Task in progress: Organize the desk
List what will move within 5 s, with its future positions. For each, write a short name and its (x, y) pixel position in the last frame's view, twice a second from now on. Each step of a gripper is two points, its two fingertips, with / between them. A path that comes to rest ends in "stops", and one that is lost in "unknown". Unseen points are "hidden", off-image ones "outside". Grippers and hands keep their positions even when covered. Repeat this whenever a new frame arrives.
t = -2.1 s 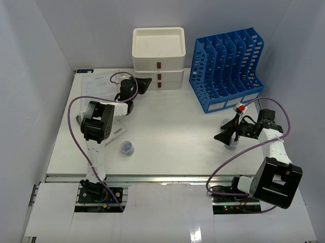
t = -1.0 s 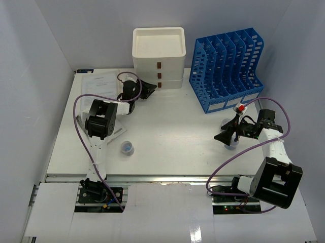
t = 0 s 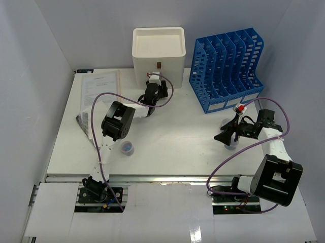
robot's left gripper: (156, 87)/(166, 87) (158, 88)/(158, 88) (156, 92)/(156, 92) (150, 96)/(161, 97) (157, 88)/(165, 89) (158, 90)/(158, 90) (152, 97)/(158, 97) (156, 85)/(162, 86) (159, 87)/(160, 87) (157, 89)/(157, 89) (154, 87)/(161, 87)

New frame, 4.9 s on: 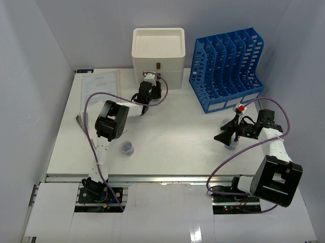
white bottom drawer with brown handle: (159, 84) (159, 83) (159, 84) (158, 88) (156, 93) stops
clear tub of pastel paper clips: (226, 125) (226, 125) (226, 125) (226, 125) (226, 125) (226, 125) (226, 125) (226, 126) (203, 116) (179, 107) (171, 100)
robot's left gripper: (153, 88)/(160, 89) (156, 84)/(161, 85) (158, 85)/(159, 85) (155, 93)/(156, 93) (153, 102)/(154, 102) (149, 101)/(162, 101) (137, 96)/(152, 99) (121, 124)/(136, 128) (119, 124)/(135, 128) (119, 125)/(134, 127) (119, 136)/(132, 132)
robot's right gripper: (214, 137)/(221, 128) (214, 137)/(221, 128) (214, 137)/(220, 129) (214, 137)/(220, 129) (214, 137)/(220, 129) (216, 138)/(224, 130) (222, 126)/(237, 121) (221, 125)/(236, 122) (221, 125)/(231, 123) (190, 123)/(195, 113) (162, 89)/(170, 82)

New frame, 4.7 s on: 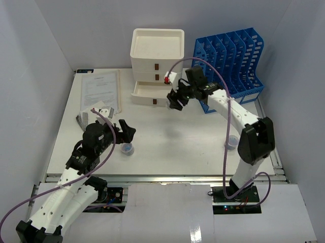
clear tub of pastel paper clips: (172, 104) (171, 98) (171, 92) stops
clear tub of blue and pink clips: (127, 148) (127, 148) (127, 148) (128, 148) (128, 146) (154, 91) (159, 82) (159, 87) (161, 93) stops
robot's left gripper: (119, 128)/(134, 129) (118, 142)/(131, 135) (117, 149)/(130, 139) (120, 152)/(135, 143) (123, 147)/(134, 142) (150, 85)/(160, 80) (153, 84)/(163, 80) (152, 86)/(164, 81) (152, 88)/(165, 85) (124, 104)/(139, 105) (121, 119)/(136, 122)
robot's right gripper: (170, 106)/(175, 96) (164, 92)/(172, 86) (165, 96)/(176, 86) (183, 121)/(190, 108) (199, 121)/(206, 108) (208, 123)/(216, 111) (210, 123)/(218, 111) (212, 122)/(221, 110) (216, 124)/(226, 114) (221, 140)/(234, 131) (224, 147)/(237, 139)

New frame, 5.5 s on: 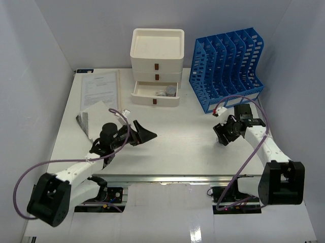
clear tub of blue and pink clips: (161, 94) (161, 94) (161, 94) (161, 94) (161, 93) (161, 93) (161, 93) (161, 94) (161, 94) (162, 92) (163, 87)
clear tub of paper clips: (223, 138) (202, 137) (196, 139) (195, 140) (180, 125) (160, 104) (144, 88) (146, 92) (146, 92) (146, 90) (148, 86)
robot's left gripper: (149, 137)/(156, 135) (184, 137)/(189, 132) (194, 139)/(200, 134) (195, 139)/(201, 136) (179, 136)/(187, 133) (149, 87)/(159, 84) (139, 86)/(149, 84) (138, 87)/(149, 85) (140, 100)/(140, 100) (155, 102)/(155, 102) (157, 91)/(157, 91)
robot's right gripper: (219, 142)/(228, 135) (201, 141)/(205, 131) (196, 142)/(199, 131) (195, 143)/(198, 132) (198, 141)/(203, 125) (203, 143)/(210, 128) stops

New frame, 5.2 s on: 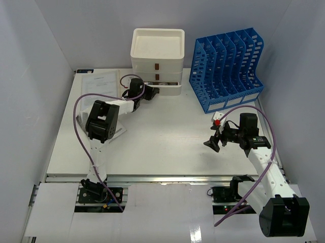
translucent document pouch: (101, 93) (101, 93) (101, 93) (101, 93) (101, 93) (104, 93) (111, 93) (118, 94) (125, 99) (138, 117) (147, 128)
white spiral notebook: (101, 125) (101, 125) (101, 125) (101, 125) (101, 125) (101, 126) (101, 129) (101, 131) (102, 135) stops
robot's left gripper: (158, 89)/(158, 89) (157, 85)/(157, 85) (157, 86)/(157, 84) (130, 91)/(140, 83) (113, 97)/(126, 94) (114, 98)/(120, 98) (118, 98)/(119, 98) (125, 102)/(125, 102) (128, 98)/(128, 98) (143, 115)/(143, 115) (162, 130)/(162, 130)
robot's right gripper: (204, 143)/(210, 128) (204, 143)/(211, 128) (204, 143)/(211, 129) (204, 142)/(211, 128) (204, 142)/(210, 128) (203, 143)/(210, 129) (203, 144)/(209, 130) (204, 140)/(209, 125) (193, 136)/(194, 120) (172, 113)/(179, 102) (163, 107)/(174, 107)

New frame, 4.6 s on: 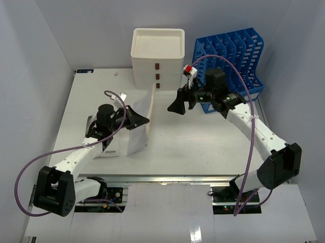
translucent document pouch: (141, 121) (149, 129) (155, 131) (166, 110) (195, 71) (228, 34) (219, 42) (213, 57) (211, 68) (211, 67) (210, 65)
robot's left gripper: (149, 120)/(149, 120) (163, 130)/(163, 130) (167, 133)/(167, 133) (162, 128)/(169, 131) (138, 121)/(149, 128) (135, 124)/(148, 130) (135, 130)/(147, 135) (136, 133)/(148, 137) stops
robot's right gripper: (168, 108)/(176, 100) (163, 111)/(174, 111) (165, 119)/(168, 119) (171, 109)/(171, 109) (206, 57)/(207, 56) (241, 26)/(242, 26) (227, 32)/(228, 32) (215, 50)/(217, 49) (207, 58)/(218, 53) (208, 62)/(218, 59) (208, 62)/(209, 62)

